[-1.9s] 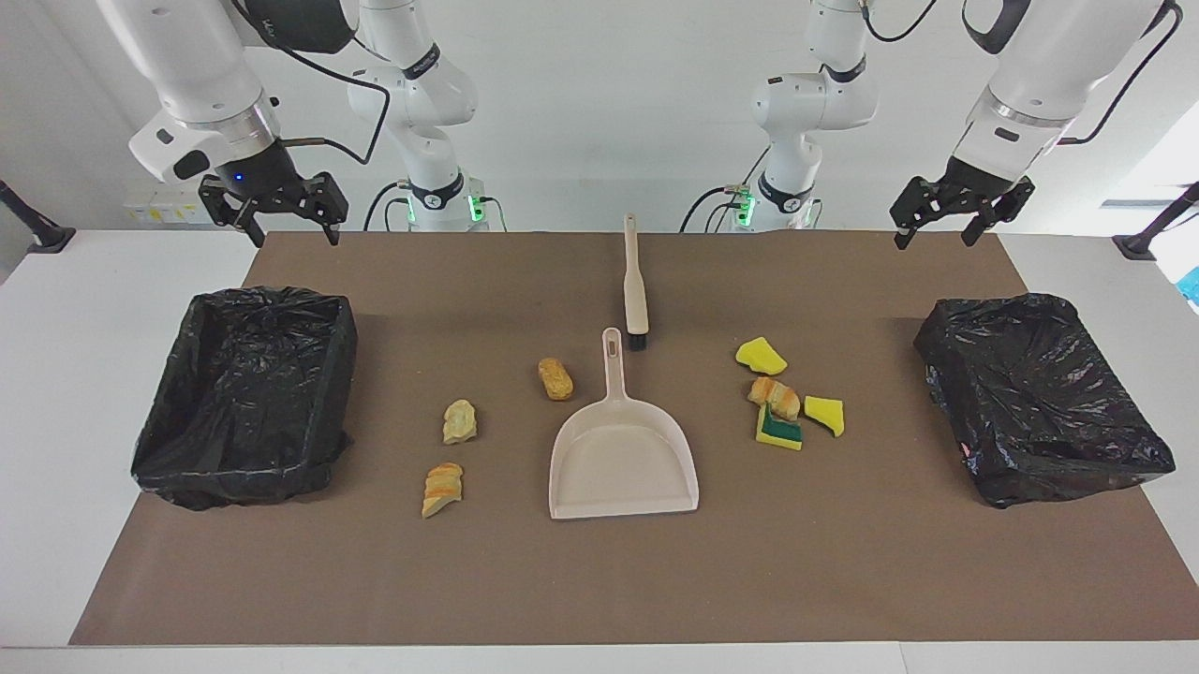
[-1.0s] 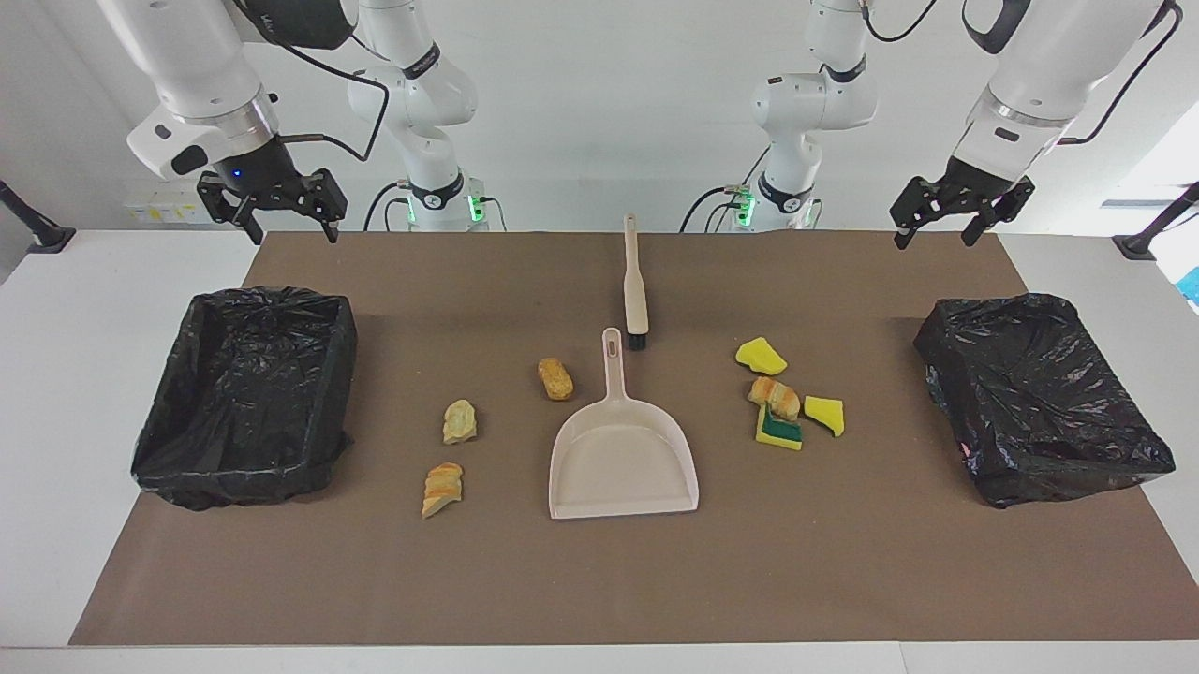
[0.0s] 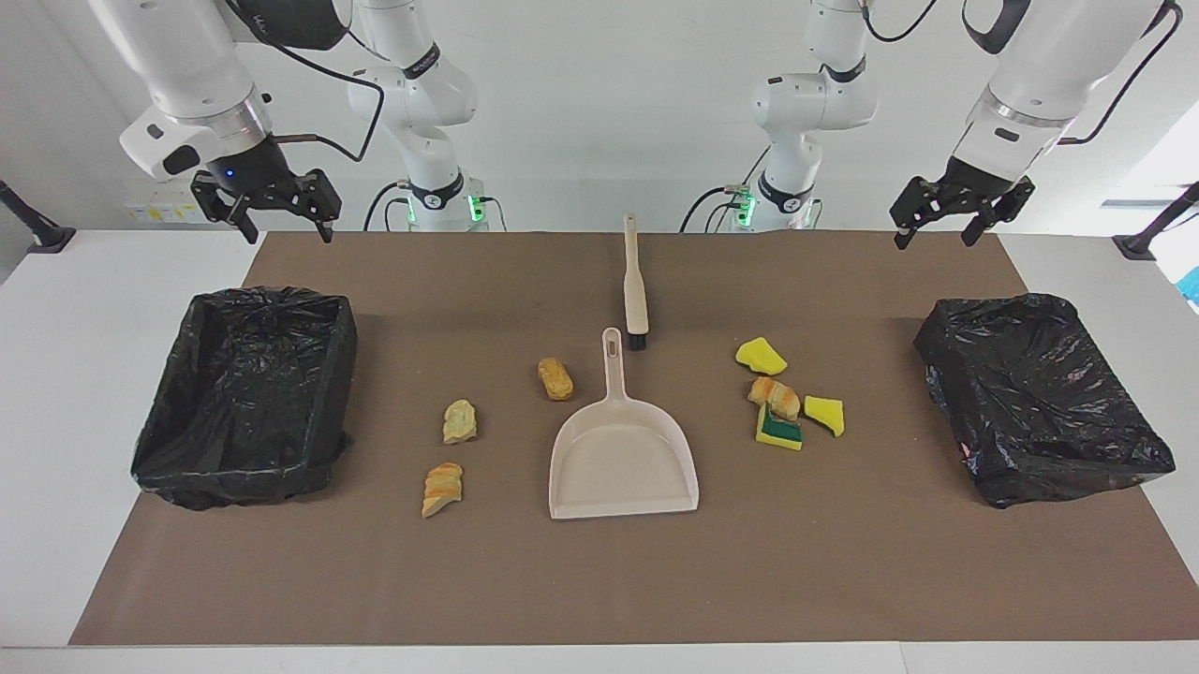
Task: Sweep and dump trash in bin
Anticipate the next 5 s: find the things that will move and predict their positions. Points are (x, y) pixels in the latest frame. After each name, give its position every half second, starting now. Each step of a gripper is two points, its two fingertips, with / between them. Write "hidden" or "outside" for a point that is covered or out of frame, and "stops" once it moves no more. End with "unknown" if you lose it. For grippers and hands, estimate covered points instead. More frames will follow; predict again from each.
robot's left gripper: (904, 244)/(966, 241) (904, 244)/(966, 241) (904, 244)/(966, 241) (904, 244)/(966, 241) (904, 244)/(966, 241) (904, 244)/(966, 241) (904, 244)/(966, 241) (840, 232)/(901, 236) (706, 234)/(762, 240) (621, 247)/(669, 252) (608, 249)/(652, 255)

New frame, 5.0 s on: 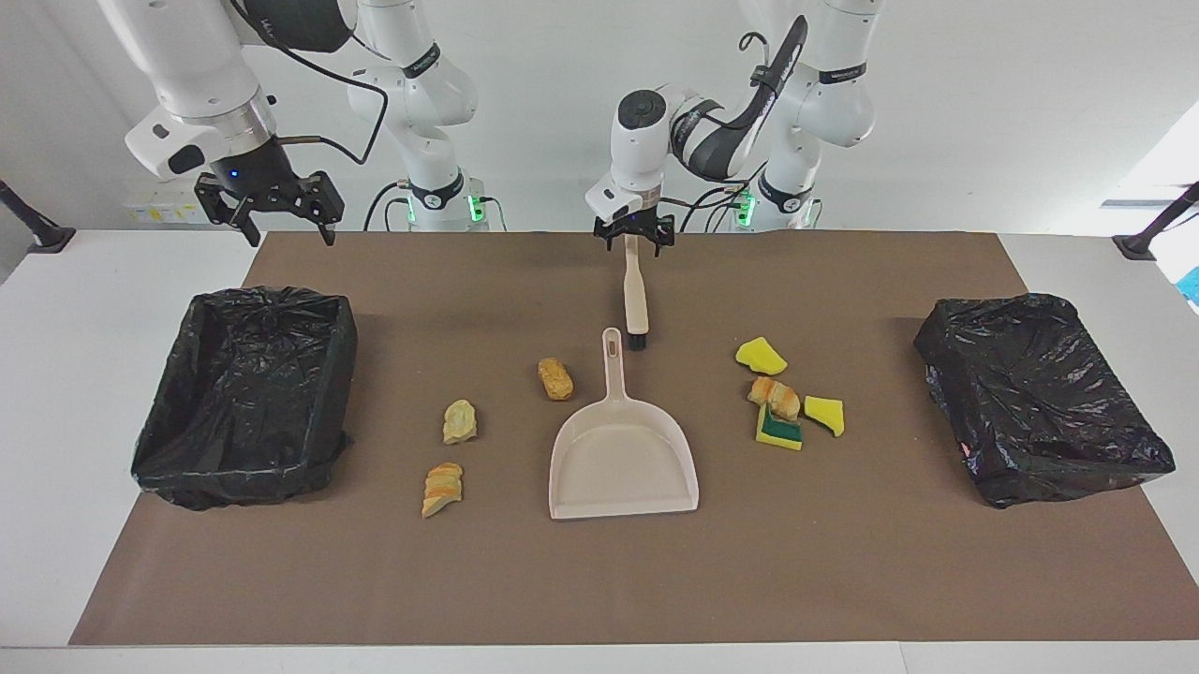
beige hand brush: (635, 288) (635, 288) (635, 288) (624, 290) (655, 290) (734, 289) (812, 316) (888, 351) (922, 373) (908, 374) (874, 374)
robot's left gripper: (608, 249)/(652, 255) (607, 246)/(650, 253) (609, 245)/(646, 251) (625, 252)/(637, 254) (657, 245)/(670, 247) (732, 233)/(746, 235) (832, 266)/(846, 268) (882, 301)/(897, 301) (899, 318)/(915, 318) (877, 327)/(891, 324) (846, 327)/(860, 325)
robot's right gripper: (259, 242)/(328, 241) (260, 242)/(329, 241) (260, 241)/(329, 240) (261, 242)/(330, 240) (259, 241)/(327, 240) (335, 277)/(401, 277) (470, 343)/(529, 342) (573, 363)/(626, 359) (586, 372)/(637, 368) (601, 368)/(621, 367) (588, 359)/(605, 355)

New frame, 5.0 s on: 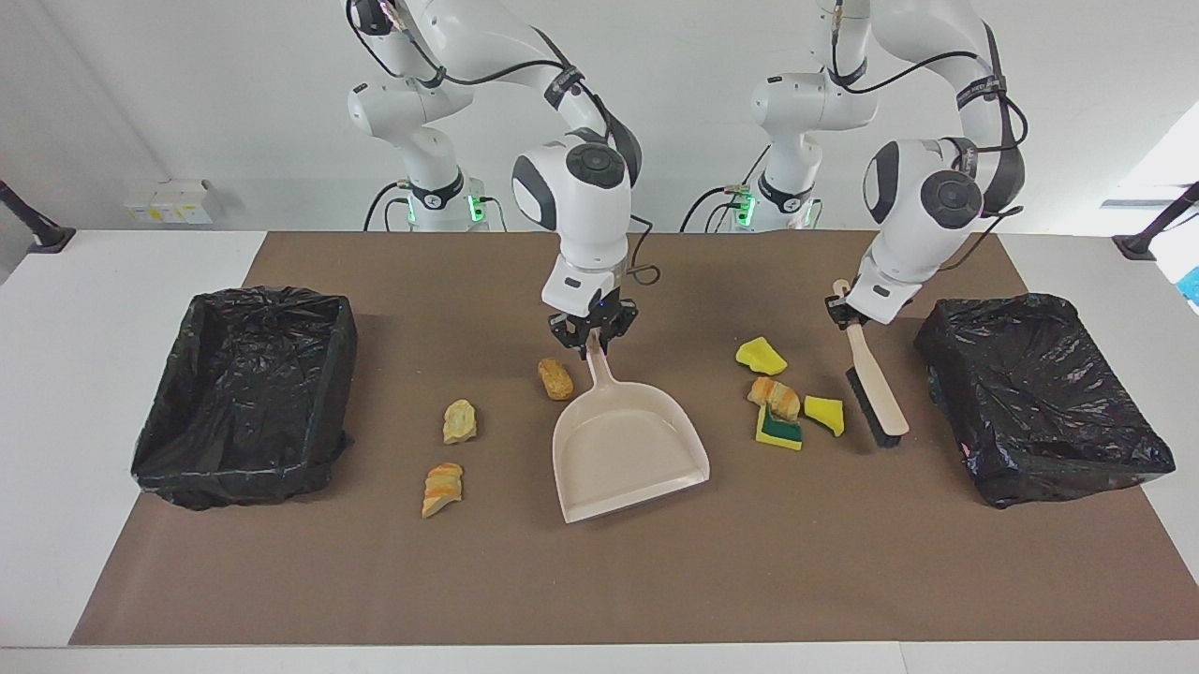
beige hand brush: (871, 374) (819, 365) (804, 363) (833, 379) (779, 382) (742, 374) (774, 385) (764, 394) (710, 377) (720, 345) (773, 315)
beige dustpan: (626, 440) (602, 392) (589, 375) (596, 368) (582, 364) (515, 365) (543, 374) (587, 390) (605, 392) stops
yellow sponge wedge: (824, 414) (806, 412) (768, 407) (762, 406) (742, 405) (711, 397) (704, 395) (704, 395) (664, 374) (623, 363) (614, 361)
green and yellow sponge: (777, 429) (774, 429) (751, 437) (747, 438) (737, 440) (718, 442) (714, 442) (714, 442) (684, 431) (617, 404) (601, 397)
striped croissant piece: (774, 395) (759, 391) (738, 386) (734, 386) (727, 379) (702, 371) (697, 369) (697, 369) (688, 358) stops
golden-brown nugget: (555, 378) (555, 378) (555, 378) (558, 378) (546, 377) hidden (502, 378) stops
robot's left gripper: (841, 327)/(855, 324) (794, 320)/(808, 317) (767, 314)/(780, 312) (810, 338)/(822, 334) (752, 336)/(765, 335) (716, 327)/(730, 327) (751, 339)/(765, 338) (750, 350)/(764, 350) (696, 333)/(709, 334) (681, 304)/(694, 305) (754, 278)/(765, 273)
robot's right gripper: (583, 357)/(600, 352) (526, 330)/(538, 319) (508, 351)/(512, 335) (524, 356)/(525, 342) (513, 356)/(513, 342) (424, 362)/(423, 345) (464, 361)/(464, 345) (504, 386)/(506, 372) (525, 382)/(526, 368) stops

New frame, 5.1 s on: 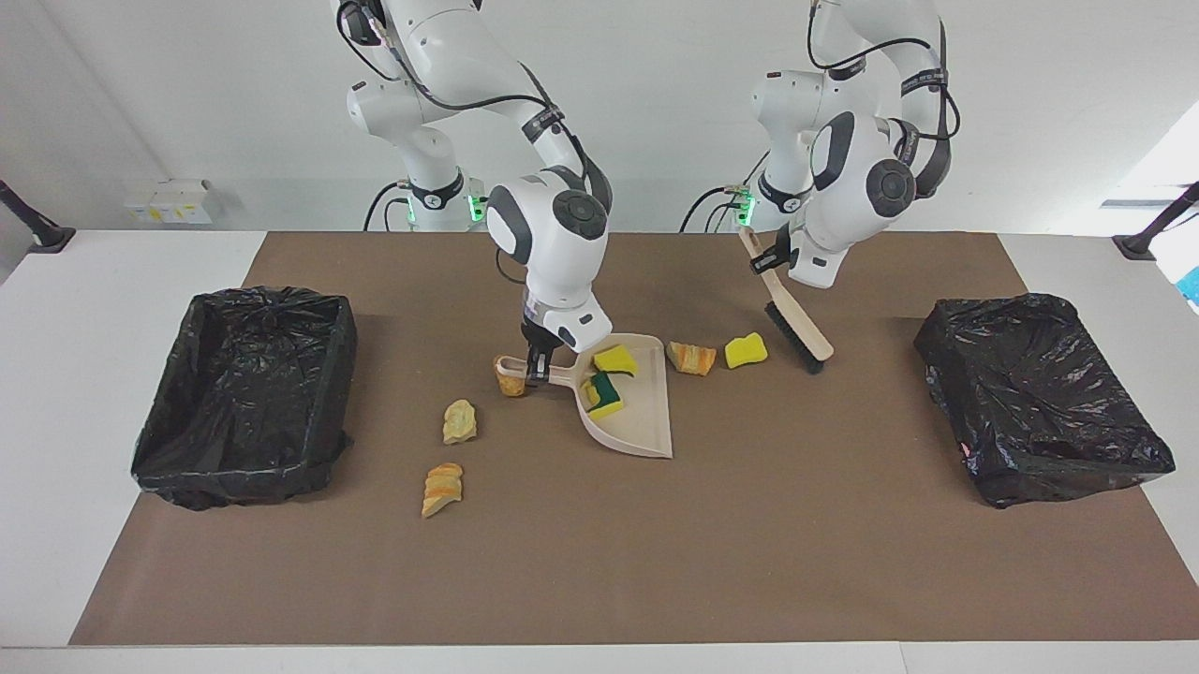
beige hand brush: (787, 309) (737, 305) (690, 329) (689, 335) (732, 326) (733, 324) (656, 308) (644, 315) stops
beige dustpan: (613, 391) (616, 378) (620, 378) (631, 378) (612, 382) (538, 376) (393, 375) (257, 360) (181, 344) (166, 329) (156, 320)
yellow sponge piece: (746, 350) (733, 358) (673, 393) (662, 406) (643, 413) (571, 409) (418, 412) (275, 398) (212, 386) (210, 373) (207, 366)
yellow sponge wedge: (614, 361) (611, 350) (611, 348) (613, 361) (596, 362) (529, 352) (388, 348) (259, 330) (197, 314) (198, 305) (202, 303)
green and yellow sponge: (601, 397) (601, 386) (605, 388) (622, 393) (602, 397) (532, 391) (383, 390) (243, 375) (175, 355) (170, 341) (169, 334)
striped croissant piece: (691, 358) (691, 358) (651, 359) (646, 367) (632, 371) (568, 363) (429, 362) (297, 349) (240, 341) (286, 360) (302, 367)
robot's left gripper: (754, 271)/(764, 265) (703, 267)/(714, 263) (665, 289)/(677, 289) (666, 292)/(678, 291) (724, 282)/(737, 280) (711, 278)/(725, 277) (635, 265)/(649, 264) (626, 274)/(639, 273) (623, 278)/(639, 277) (624, 287)/(668, 282) (694, 298)/(740, 288)
robot's right gripper: (531, 385)/(532, 371) (532, 386)/(531, 371) (535, 389)/(534, 375) (546, 389)/(545, 375) (528, 388)/(528, 373) (442, 370)/(446, 355) (288, 367)/(296, 351) (141, 338)/(153, 322) (45, 307)/(56, 290) (35, 288)/(44, 270) (22, 277)/(30, 258)

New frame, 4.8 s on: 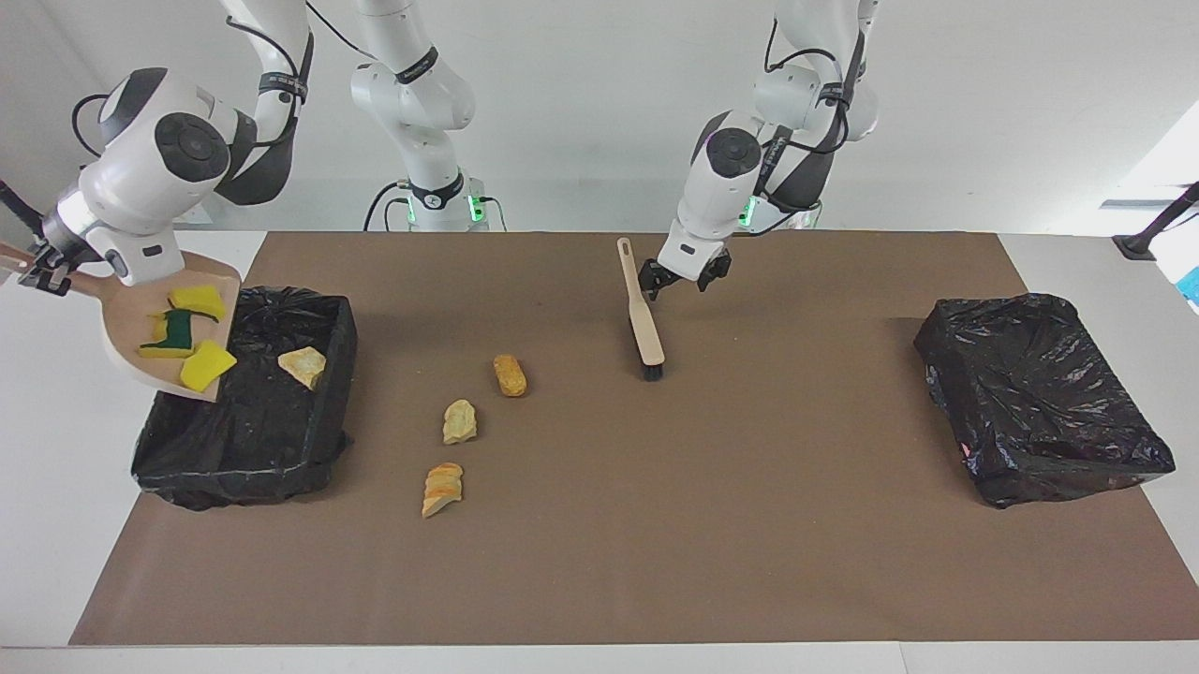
beige dustpan: (157, 320) (156, 320) (148, 322) (157, 320) (145, 311) (209, 325) (303, 331) (357, 376) (458, 405) (562, 433) (638, 469)
yellow sponge piece: (206, 365) (208, 367) (215, 380) (219, 400) stops
yellow sponge wedge: (197, 301) (208, 305) (250, 357) (224, 376) stops
green and yellow sponge: (167, 335) (170, 333) (180, 339) (189, 337) (249, 368) (260, 365) stops
robot's left gripper: (652, 298)/(697, 290) (735, 285)/(782, 275) (804, 291)/(850, 278) (870, 290)/(918, 282) (905, 285)/(960, 279) (912, 267)/(968, 262) (912, 261)/(969, 255) (916, 258)/(973, 252) (928, 243)/(987, 236) stops
robot's right gripper: (27, 283)/(35, 264) (31, 277)/(38, 258) (29, 270)/(37, 250) (44, 264)/(52, 245) (40, 253)/(48, 234) (99, 265)/(109, 248) (194, 289)/(206, 274) (276, 306)/(296, 296) (419, 327)/(438, 322) (540, 345)/(558, 343) (632, 388)/(649, 388)

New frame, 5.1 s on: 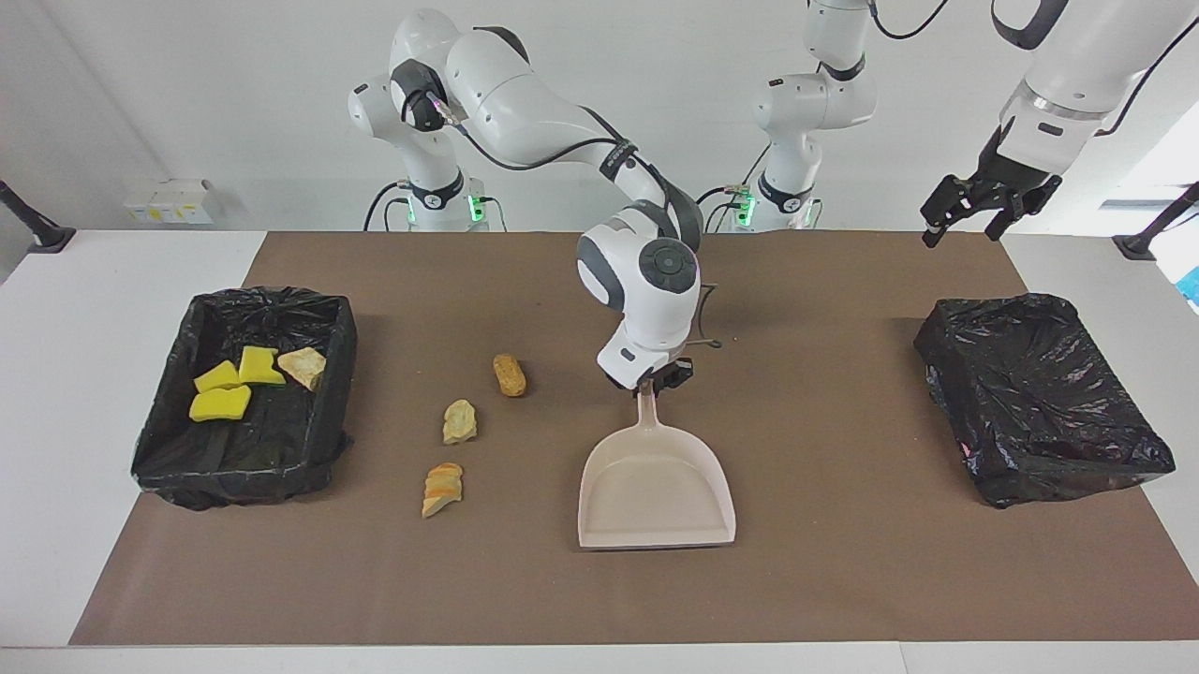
beige dustpan: (654, 477) (656, 483) (656, 483) (656, 483) (656, 483) (656, 483) (656, 483) (655, 483) (647, 485) (657, 478) (730, 439)
robot's left gripper: (933, 243)/(991, 235) (933, 242)/(990, 235) (929, 242)/(987, 235) (873, 258)/(935, 257) (727, 340)/(785, 342) (639, 369)/(693, 376) (606, 378)/(657, 385) (614, 389)/(662, 394) (634, 399)/(652, 400) (672, 386)/(690, 392) (768, 351)/(786, 362)
robot's right gripper: (636, 395)/(653, 395) (609, 391)/(661, 391) (510, 397)/(572, 389) (388, 400)/(455, 387) (246, 348)/(323, 342) (235, 277)/(310, 275) (250, 271)/(320, 269) (231, 268)/(300, 269) (240, 267)/(309, 266) (243, 266)/(312, 266) (302, 271)/(371, 263)

